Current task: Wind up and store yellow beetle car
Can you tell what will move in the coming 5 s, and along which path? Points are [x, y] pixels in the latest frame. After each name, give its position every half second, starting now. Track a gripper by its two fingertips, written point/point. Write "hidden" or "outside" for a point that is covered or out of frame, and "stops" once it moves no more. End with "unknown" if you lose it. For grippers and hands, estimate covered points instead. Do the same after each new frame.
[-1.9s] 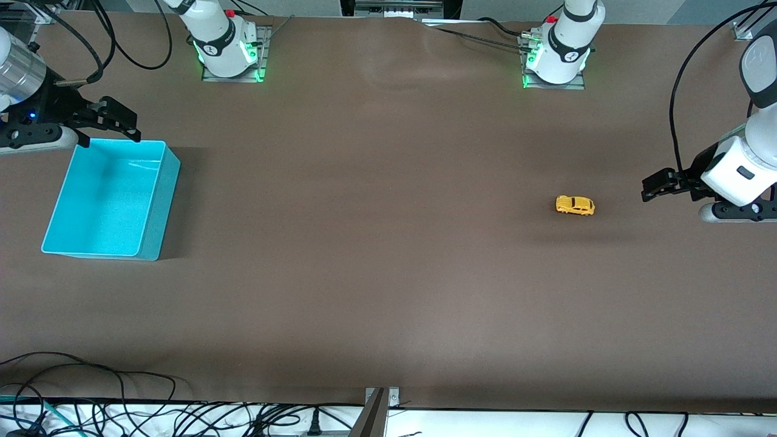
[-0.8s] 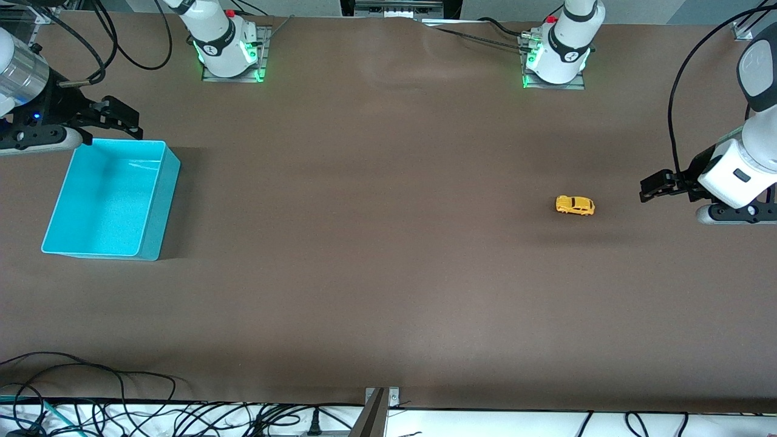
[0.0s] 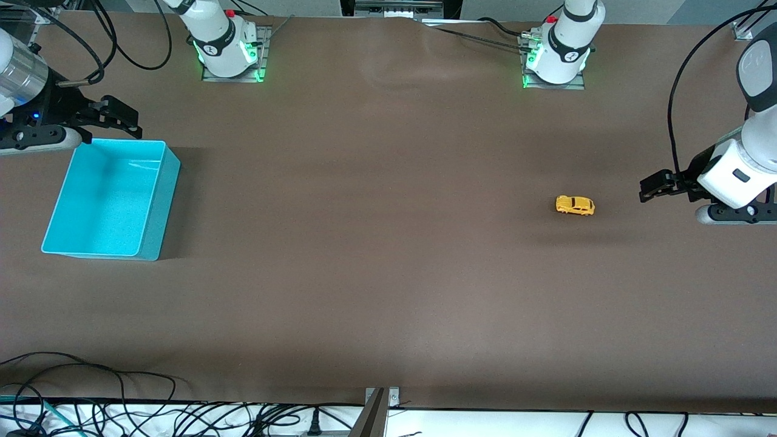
robot's left gripper: [643, 197]/[687, 197] [642, 197]/[687, 197] [643, 197]/[687, 197] [646, 199]/[690, 197] [653, 207]/[690, 190] [643, 215]/[659, 180] [617, 225]/[618, 191] [597, 224]/[595, 192] [581, 221]/[580, 191] stops

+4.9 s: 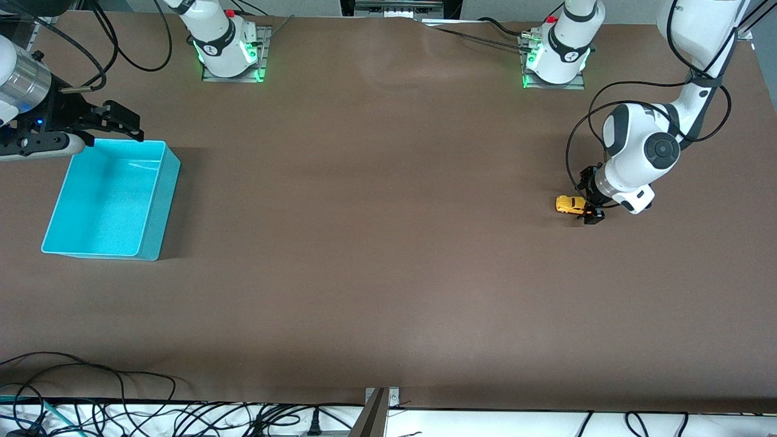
yellow toy beetle car: [575, 205] [574, 204] [563, 205] [543, 203] [537, 202] [549, 203] [566, 204] [582, 205] [598, 206] [609, 206] [609, 206]
robot's left gripper: [579, 218]/[576, 191] [576, 212]/[575, 196] [573, 212]/[572, 199] [539, 208]/[539, 195] [538, 207]/[536, 194] [544, 208]/[543, 195] [566, 210]/[565, 197] [585, 211]/[583, 198] [601, 212]/[599, 199] [613, 213]/[611, 200] [613, 213]/[611, 200]

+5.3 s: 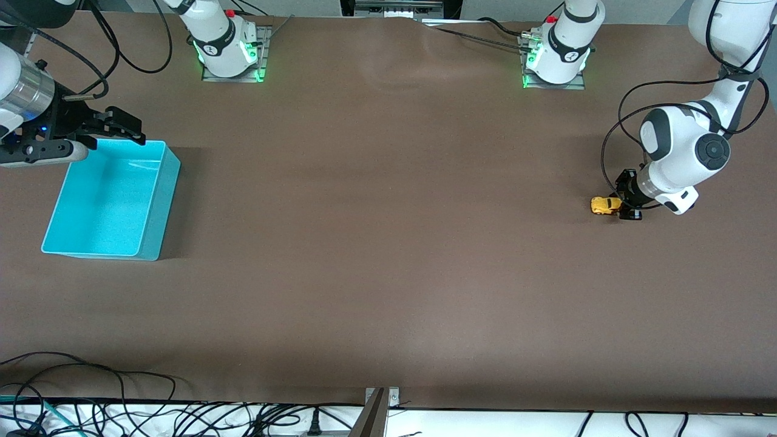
yellow toy beetle car: [609, 206] [522, 202] [374, 198] [232, 198] [205, 203] stops
robot's left gripper: [613, 214]/[611, 198] [614, 219]/[611, 190] [616, 221]/[612, 192] [616, 221]/[612, 192] [618, 223]/[615, 194] [643, 233]/[647, 198] [666, 247]/[670, 208] [669, 255]/[675, 216] [644, 244]/[679, 226] [631, 229]/[673, 224] [631, 225]/[673, 222]
robot's right gripper: [98, 145]/[141, 140] [98, 145]/[142, 140] [99, 145]/[143, 140] [99, 145]/[143, 140] [101, 145]/[145, 140] [117, 148]/[160, 141] [151, 164]/[188, 146] [168, 182]/[191, 153] [179, 201]/[193, 170] [189, 212]/[197, 182] [197, 211]/[206, 182]

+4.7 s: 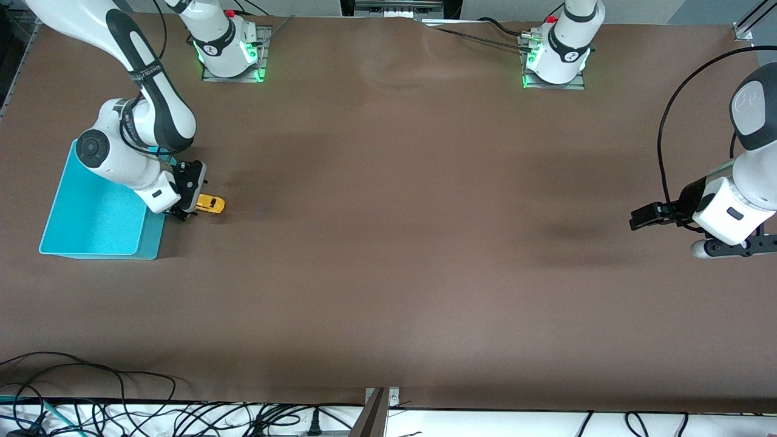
yellow toy beetle car: [205, 203] [204, 197] [202, 192] [183, 182] [145, 166] [119, 161] [116, 177] [120, 183] stops
robot's right gripper: [193, 212]/[202, 183] [199, 210]/[208, 182] [202, 202]/[205, 189] [187, 182]/[188, 167] [147, 169]/[145, 153] [109, 169]/[103, 155] [113, 185]/[105, 174] [122, 188]/[115, 178] [125, 189]/[114, 173] [116, 199]/[101, 175] [118, 197]/[106, 166]

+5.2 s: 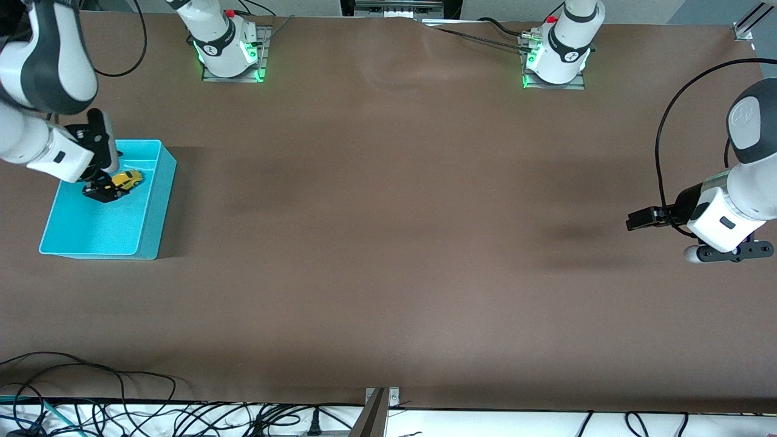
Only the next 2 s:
robot's right gripper: [126, 191]/[120, 156] [128, 174]/[153, 141] [120, 164]/[158, 147] [115, 144]/[159, 135] [108, 141]/[153, 133]

